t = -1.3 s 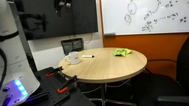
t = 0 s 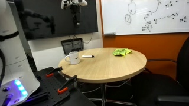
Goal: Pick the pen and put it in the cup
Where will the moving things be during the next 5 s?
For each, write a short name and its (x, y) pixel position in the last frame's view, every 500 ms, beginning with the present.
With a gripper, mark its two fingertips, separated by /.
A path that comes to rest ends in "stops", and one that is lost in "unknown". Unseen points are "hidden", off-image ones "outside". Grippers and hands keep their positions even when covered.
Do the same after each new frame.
white marker with black cap: (88, 56) (88, 56) (88, 56) (88, 56) (88, 56) (88, 56) (90, 56) (90, 52) (87, 46) (82, 43) (78, 43)
gripper: (78, 28)/(76, 28) (84, 39)/(84, 38) (86, 47)/(87, 45) (86, 52)/(88, 50) (87, 55)/(88, 53) (88, 57)/(88, 56) (90, 57)/(90, 56) (90, 53)/(91, 53) (87, 46)/(87, 46) (83, 43)/(84, 43) (76, 43)/(77, 43)

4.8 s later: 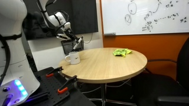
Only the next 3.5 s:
white marker with black cap: (78, 43) (77, 42) (76, 42) (75, 42) (72, 41) (74, 44) (74, 48) (75, 53)
gripper: (78, 43)/(79, 43) (76, 42)/(77, 43) (76, 42)/(77, 43) (75, 41)/(76, 41) (71, 41)/(73, 41) (73, 44)/(75, 44) (73, 48)/(75, 48) (68, 44)/(74, 45)

